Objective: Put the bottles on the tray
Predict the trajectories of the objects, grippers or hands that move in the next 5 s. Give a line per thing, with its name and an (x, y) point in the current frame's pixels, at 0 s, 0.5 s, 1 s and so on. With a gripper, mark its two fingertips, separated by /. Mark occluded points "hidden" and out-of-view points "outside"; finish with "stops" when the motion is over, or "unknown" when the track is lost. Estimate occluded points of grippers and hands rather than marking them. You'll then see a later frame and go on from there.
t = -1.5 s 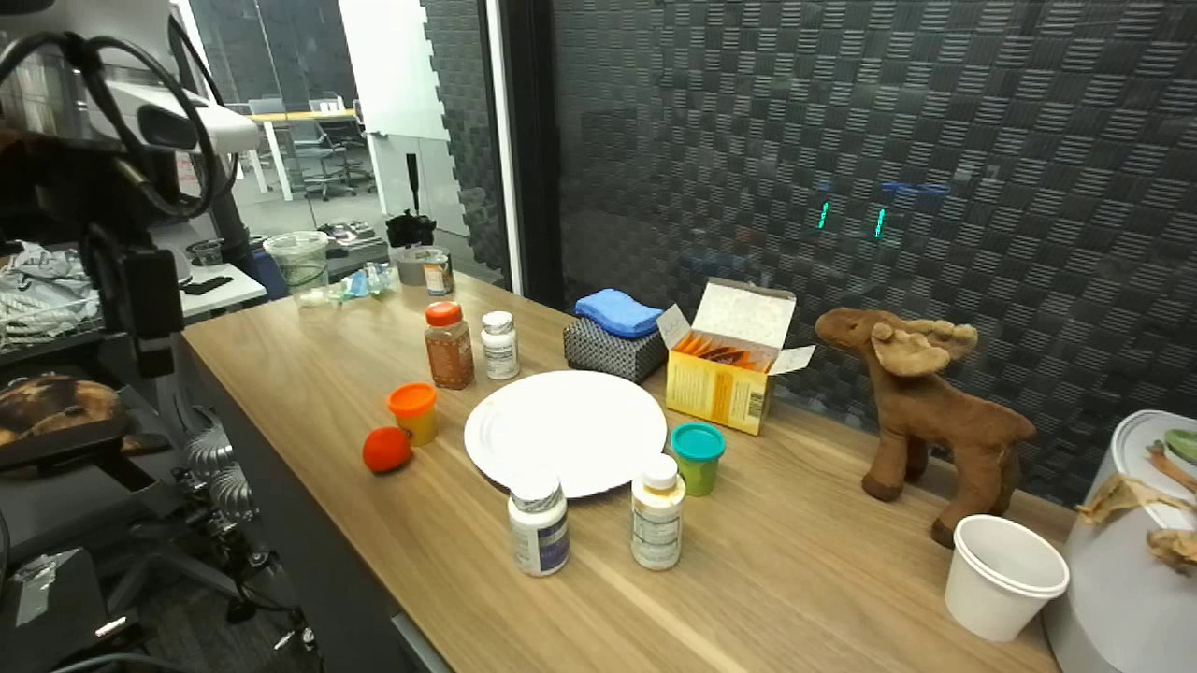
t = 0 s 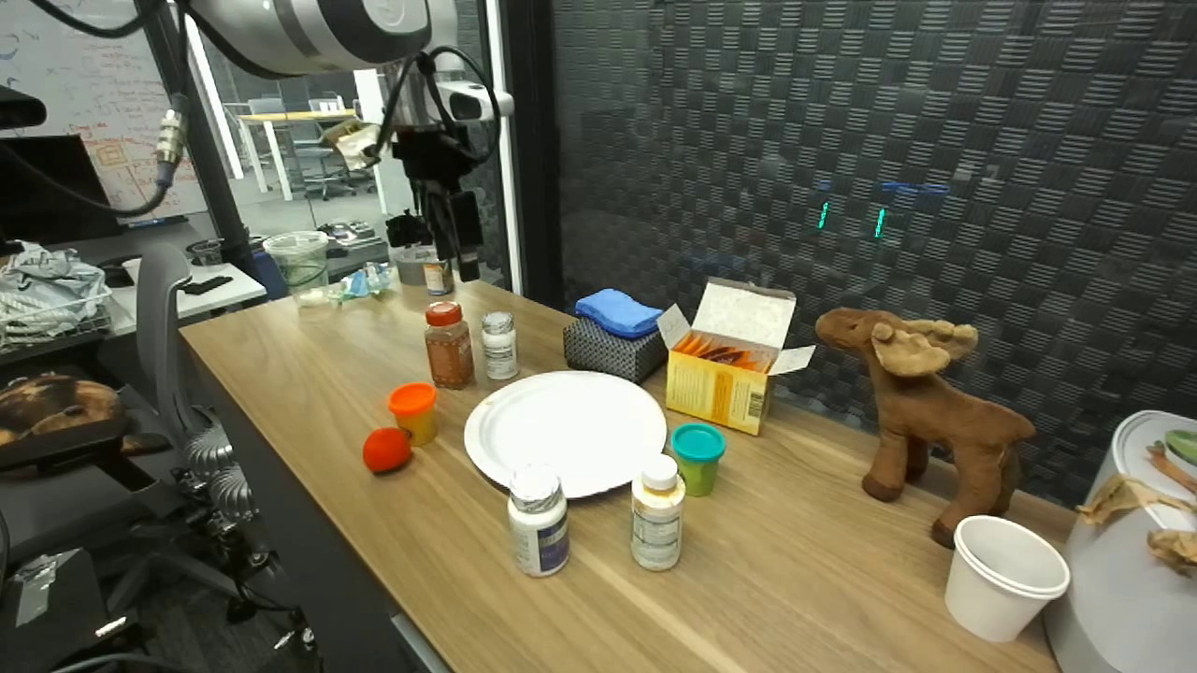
small white pill bottle: (499, 346) (499, 346) (499, 346) (499, 346) (499, 345) (501, 340) (520, 328) (556, 340) (570, 365) (584, 389) (584, 387)
gripper: (472, 279)/(449, 260) (517, 297)/(496, 276) (515, 310)/(496, 289) (505, 323)/(490, 302) (500, 343)/(488, 325) (500, 337)/(492, 325) (518, 315)/(512, 302) (559, 342)/(554, 325) (575, 383)/(573, 362) (578, 389)/(575, 368) (574, 380)/(569, 346)

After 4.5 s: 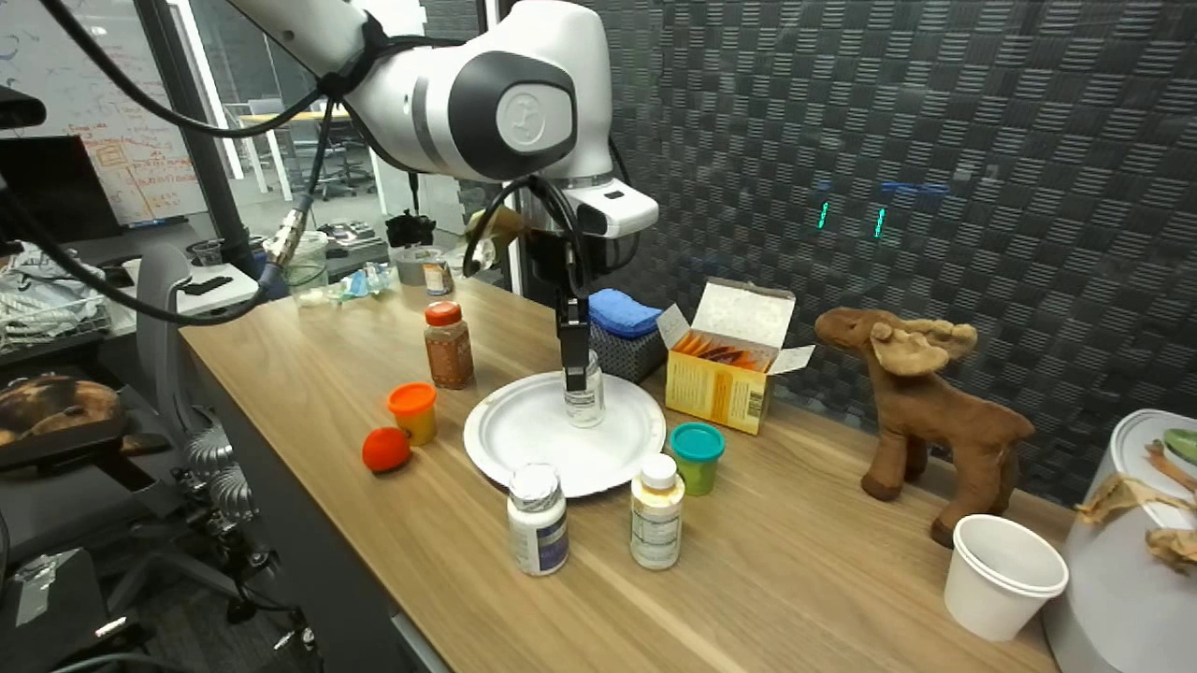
spice jar with red lid: (449, 346) (449, 346) (449, 346) (449, 346) (449, 346) (449, 346) (449, 344) (453, 332) (460, 325) (489, 353) (513, 376)
gripper: (577, 389)/(575, 368) (575, 383)/(571, 350) (518, 304)/(509, 275) (441, 297)/(424, 274) (422, 323)/(402, 300) (432, 329)/(406, 307) (445, 335)/(420, 315) (447, 328)/(431, 318) (456, 308)/(442, 297) (484, 334)/(473, 320) (502, 360)/(496, 344)

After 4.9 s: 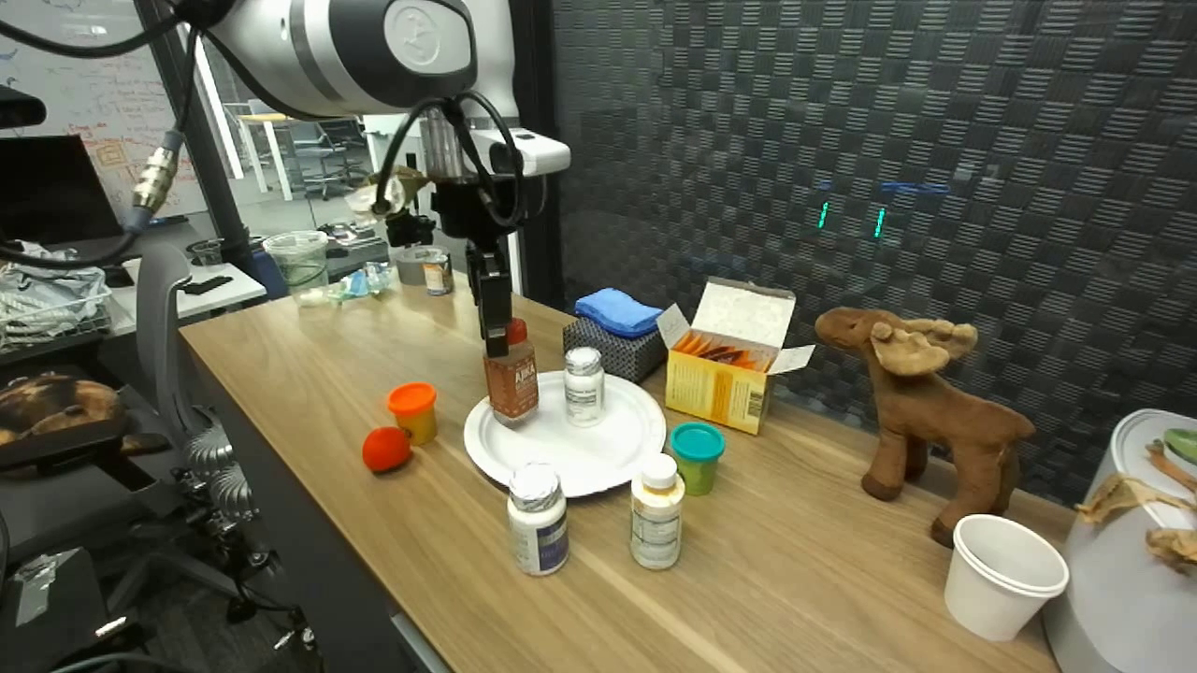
spice jar with red lid: (511, 374) (521, 381) (533, 381) (546, 372) stops
gripper: (499, 355)/(493, 339) (506, 372)/(501, 355) (525, 365)/(520, 348) (537, 358)/(533, 341) (538, 354)/(531, 328) (467, 335)/(450, 307) (425, 397)/(392, 367) (421, 418)/(376, 385) (417, 420)/(369, 387) (421, 420)/(374, 388) (424, 417)/(398, 400)

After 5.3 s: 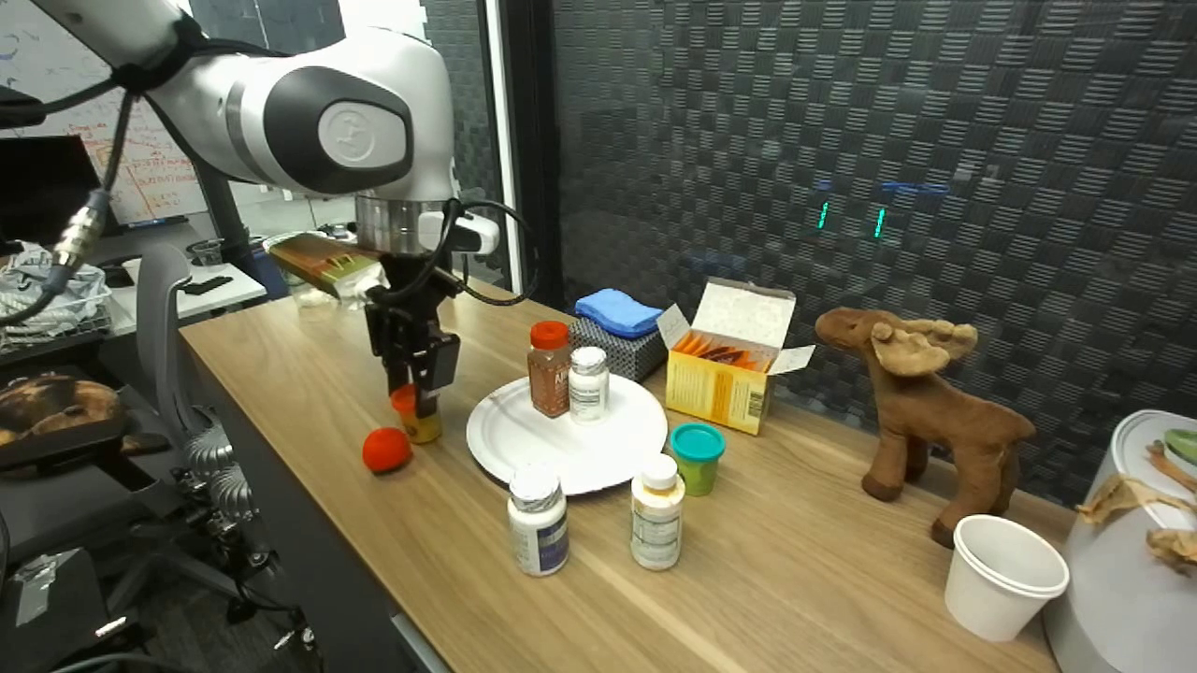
yellow tub with orange lid: (417, 411) (438, 378) (468, 388) (492, 397) (502, 401) (513, 402) stops
gripper: (426, 414)/(402, 397) (446, 379)/(424, 363) (474, 394)/(454, 375) (500, 398)/(481, 379) (507, 407)/(490, 387) (516, 393)/(492, 366) (500, 359)/(474, 326) (503, 354)/(482, 315) (562, 360)/(537, 317) (588, 375)/(551, 332) (619, 370)/(579, 327)

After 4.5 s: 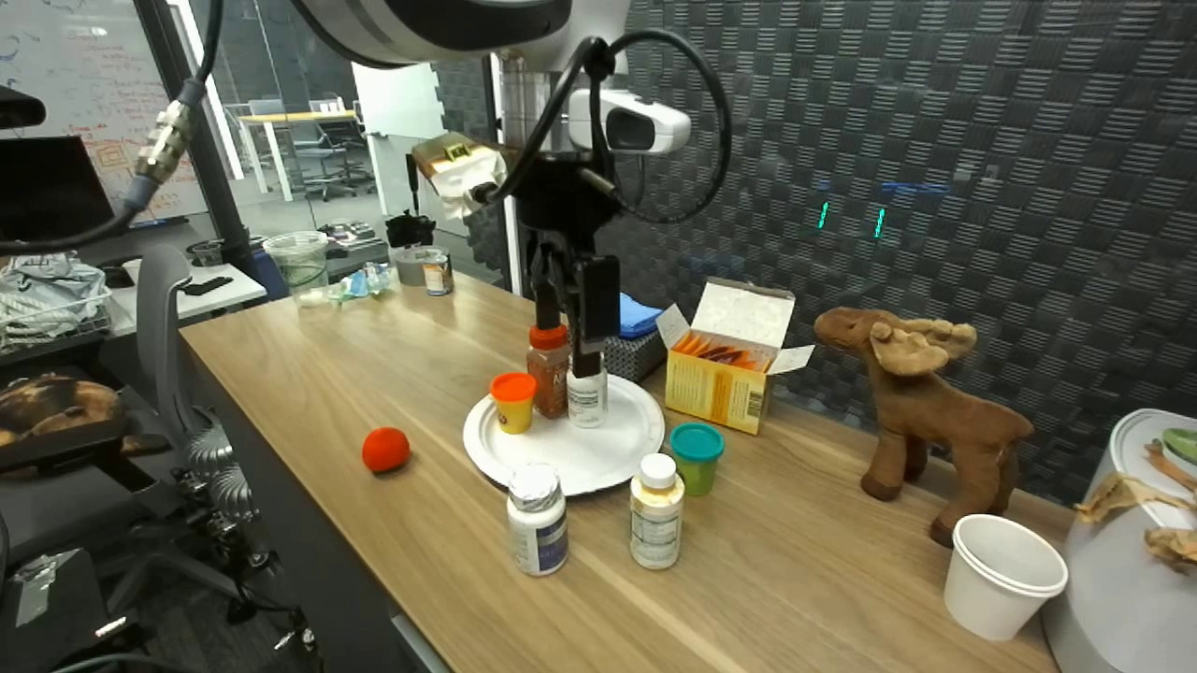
green tub with teal lid: (696, 458) (696, 458) (696, 458) (694, 458) (694, 458) (693, 457) (695, 452) (694, 428) (660, 407) (624, 417) (617, 413)
gripper: (587, 374)/(550, 332) (625, 371)/(585, 328) (680, 439)/(638, 387) (726, 471)/(678, 413) (722, 481)/(673, 421) (721, 479)/(672, 421) (705, 473)/(678, 440) (716, 438)/(687, 408) (674, 418)/(643, 393) (636, 429)/(603, 406) (620, 422)/(588, 398)

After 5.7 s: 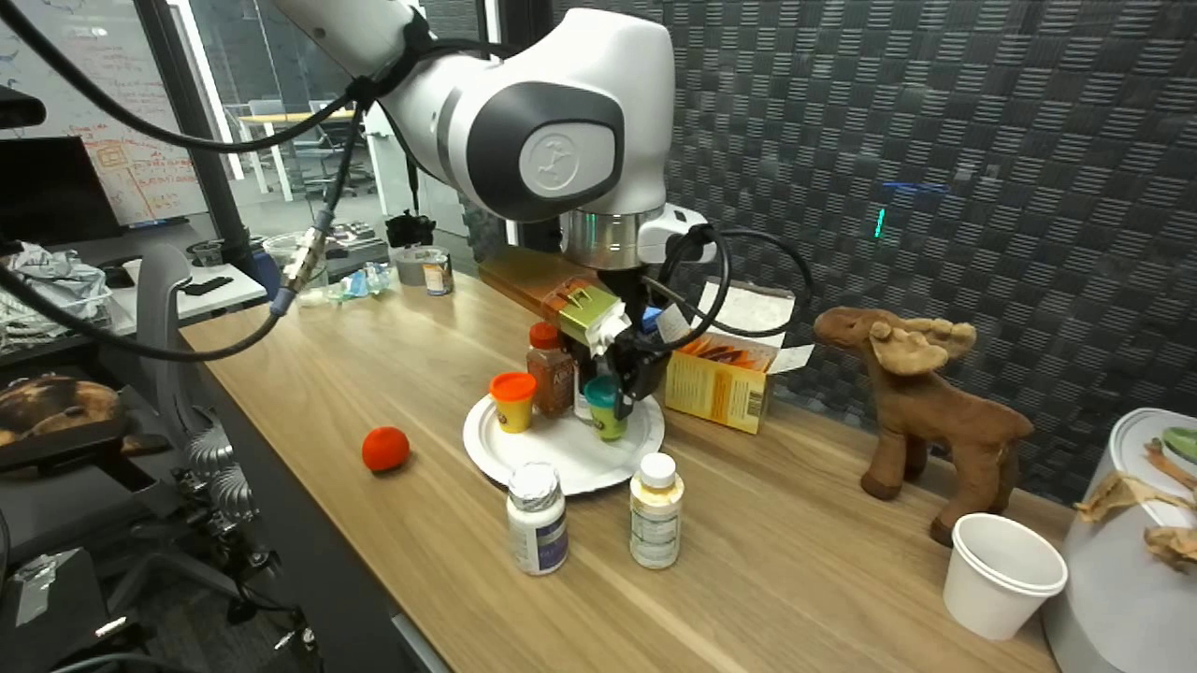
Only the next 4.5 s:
gripper: (622, 417)/(590, 395) (636, 419)/(601, 400) (639, 424)/(595, 401) (661, 417)/(596, 384) (678, 409)/(619, 363) (713, 437)/(673, 374) (657, 481)/(643, 415) (578, 443)/(579, 392) (609, 456)/(611, 399) (671, 514)/(670, 438)

